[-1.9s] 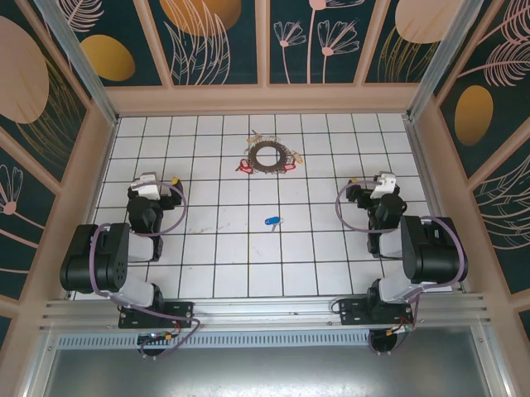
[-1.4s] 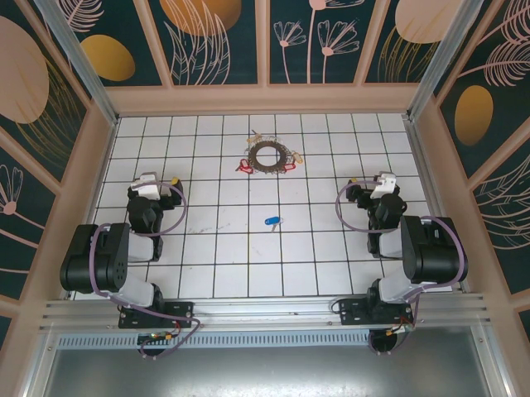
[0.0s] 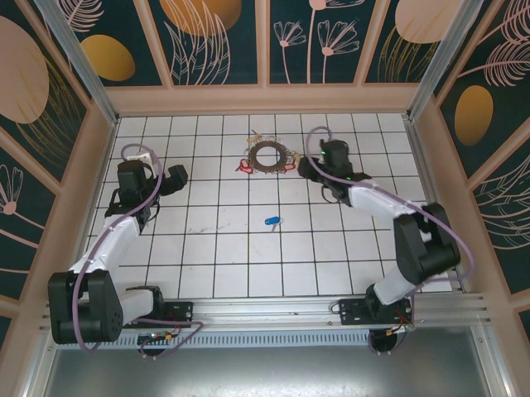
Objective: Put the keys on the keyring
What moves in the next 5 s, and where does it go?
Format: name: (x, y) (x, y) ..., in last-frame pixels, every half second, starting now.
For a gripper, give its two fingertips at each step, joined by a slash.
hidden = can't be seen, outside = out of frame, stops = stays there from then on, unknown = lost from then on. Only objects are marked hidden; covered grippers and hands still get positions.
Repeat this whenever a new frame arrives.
metal keyring disc with tagged keys: (268, 156) (268, 156) (268, 158) (266, 168) (265, 177) (256, 196) (243, 220) (241, 219) (238, 217) (235, 222) (245, 224)
robot's left gripper: (155, 178)/(180, 170) (159, 183)/(183, 173) (160, 185)/(184, 175) (160, 185)/(184, 175) (169, 179)/(190, 172) (200, 181)/(215, 193) (217, 202)/(223, 216) (226, 209)/(229, 218) (225, 207)/(228, 217) (224, 210)/(227, 216) (223, 212)/(226, 220)
robot's right gripper: (304, 164)/(318, 167) (268, 163)/(277, 164) (263, 165)/(269, 166) (267, 170)/(268, 170) (266, 173)/(267, 172) (258, 183)/(258, 183) (241, 199)/(241, 199) (231, 203)/(231, 203) (223, 206)/(223, 206) (224, 208)/(223, 208) (233, 215)/(233, 215)

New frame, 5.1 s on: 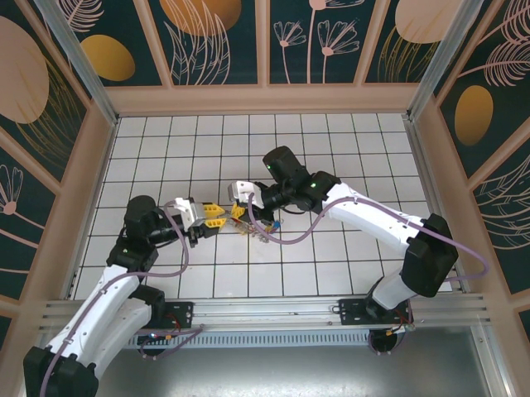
metal keyring disc with tagged keys: (248, 224) (235, 225) (221, 225) (205, 223) (223, 221) (232, 221) stops
robot's left gripper: (224, 212)/(226, 220) (224, 209)/(228, 223) (150, 167)/(174, 170) (151, 171)/(184, 169) (169, 189)/(199, 190) (175, 198)/(202, 198) (210, 195)/(225, 207) (211, 200)/(225, 215) (211, 203)/(224, 219) (211, 203)/(224, 219) (215, 207)/(227, 223)
robot's right gripper: (234, 216)/(234, 215) (236, 211)/(236, 211) (204, 202)/(204, 202) (210, 207)/(210, 207) (247, 227)/(248, 227) (257, 230)/(258, 225) (263, 226)/(266, 219) (253, 225)/(259, 221) (254, 229)/(259, 227) (253, 227)/(254, 227) (252, 224)/(252, 224)

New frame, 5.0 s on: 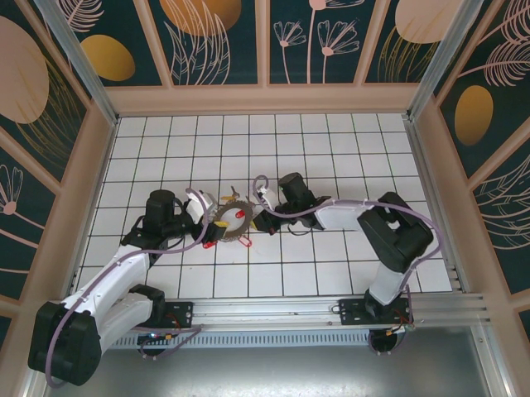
metal keyring disc with tagged keys: (234, 220) (232, 226) (231, 232) (230, 238) (230, 238) (230, 234) (231, 235) (236, 234) (235, 232) (233, 233) (231, 235)
robot's left gripper: (216, 207)/(227, 224) (223, 208)/(230, 225) (224, 209)/(229, 225) (227, 215)/(229, 224) (221, 211)/(226, 229) (226, 213)/(228, 224) (227, 215)/(228, 222) (228, 217)/(228, 218) stops
robot's right gripper: (252, 224)/(252, 224) (238, 214)/(238, 214) (233, 214)/(233, 214) (231, 221)/(231, 220) (234, 223)/(234, 223) (232, 218)/(232, 218) (230, 216)/(230, 216) (229, 217)/(229, 216) (240, 220)/(239, 208) (237, 221)/(236, 210) (236, 223)/(236, 211)

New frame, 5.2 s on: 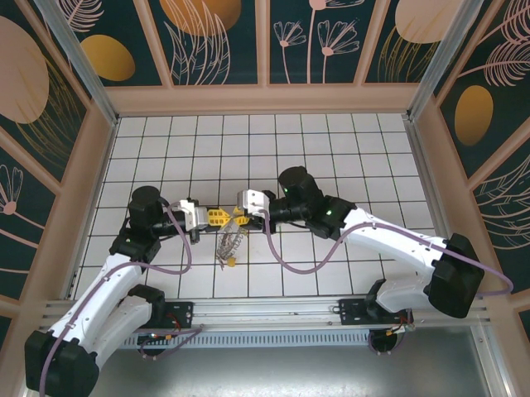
metal keyring disc with tagged keys: (230, 237) (234, 234) (237, 236) (235, 236) (233, 236) (234, 233) (234, 228) (234, 224) stops
robot's left gripper: (230, 218)/(230, 219) (229, 215)/(230, 219) (229, 218)/(229, 225) (229, 217)/(230, 223) (230, 221)/(230, 223) (229, 215)/(229, 216) (224, 207)/(225, 208) stops
robot's right gripper: (235, 220)/(235, 214) (234, 217)/(234, 217) (235, 220)/(235, 220) (234, 222)/(234, 221) (232, 222)/(232, 221) (242, 223)/(243, 210) (281, 197)/(303, 187) (285, 222)/(294, 222) (278, 214)/(287, 214) (276, 223)/(282, 223) (271, 224)/(276, 223)

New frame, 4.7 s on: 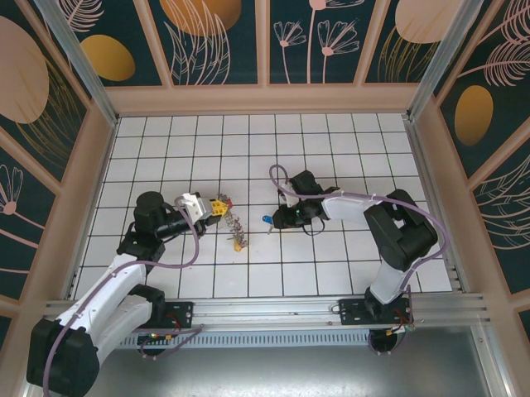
robot's right gripper: (275, 224)/(280, 224) (274, 223)/(280, 222) (272, 225)/(280, 219) (279, 222)/(284, 218) (279, 224)/(285, 221) (281, 210)/(290, 211) (277, 214)/(288, 219) (277, 215)/(284, 218) stops

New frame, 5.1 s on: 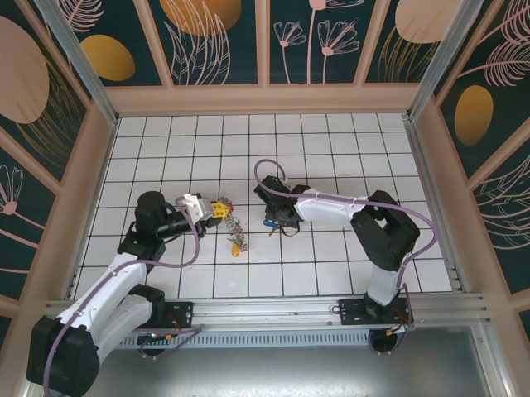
key with blue tag: (272, 226) (271, 226) (271, 227) (272, 227) (273, 227) (275, 227) (279, 227) (282, 227) (285, 223) (294, 221) (299, 219)
robot's right gripper: (277, 216)/(281, 217) (275, 219)/(281, 220) (276, 222)/(282, 224) (278, 223)/(282, 223) (280, 222)/(283, 223) (281, 223)/(285, 224) (285, 225)/(286, 225) (288, 225)/(288, 225) (292, 218)/(292, 218) (303, 218)/(303, 218) (307, 215)/(311, 215)

